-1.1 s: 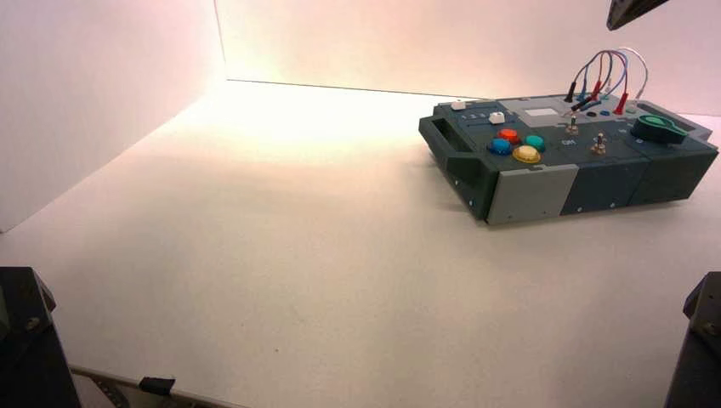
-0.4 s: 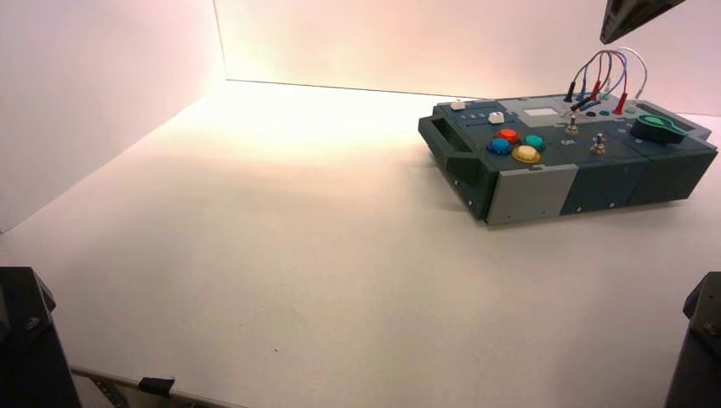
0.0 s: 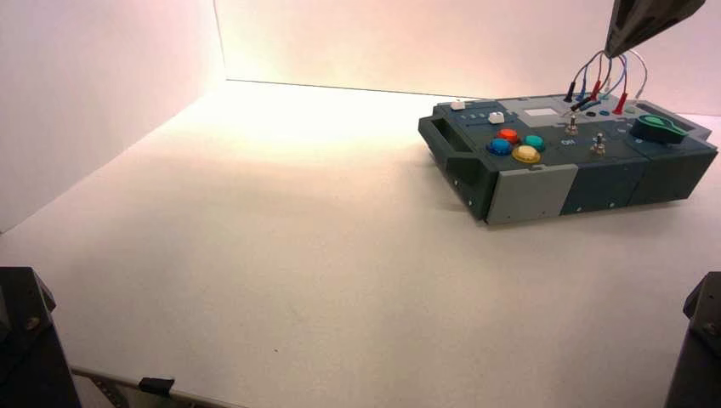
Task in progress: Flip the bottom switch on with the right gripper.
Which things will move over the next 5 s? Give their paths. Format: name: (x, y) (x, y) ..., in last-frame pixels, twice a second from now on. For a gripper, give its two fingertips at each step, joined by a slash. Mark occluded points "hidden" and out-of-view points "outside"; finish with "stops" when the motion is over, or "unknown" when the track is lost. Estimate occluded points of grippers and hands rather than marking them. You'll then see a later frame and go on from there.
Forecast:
robot's left gripper: outside (303, 17)/(303, 17) (359, 58)/(359, 58) (379, 95)/(379, 95) (404, 106)/(404, 106) (431, 89)/(431, 89) (463, 113)/(463, 113) (472, 124)/(472, 124) (455, 128)/(455, 129) (460, 134)/(460, 134) (463, 128)/(463, 129)
robot's right gripper: (620, 47)/(620, 47) (618, 51)/(618, 51) (607, 70)/(607, 70) (608, 74)/(608, 74) (607, 75)/(608, 75) (607, 80)/(608, 80) (607, 80)/(608, 80) (608, 81)/(608, 81) (609, 89)/(610, 89) (612, 100)/(613, 100) (610, 118)/(610, 118)

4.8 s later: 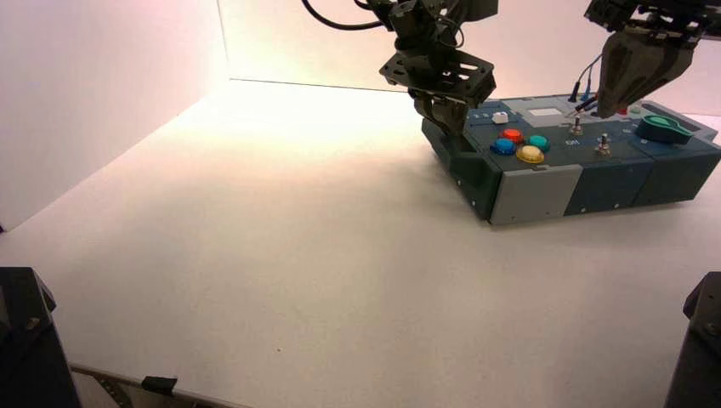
robot's right gripper: (611, 109)/(612, 109) (610, 121)/(611, 121) (611, 121)/(611, 121) (613, 121)/(613, 121) (613, 131)/(614, 131) (607, 130)/(607, 130) (606, 136)/(606, 136) (607, 138)/(607, 138) (620, 137)/(620, 137) (628, 120)/(629, 120) (631, 108)/(631, 108)

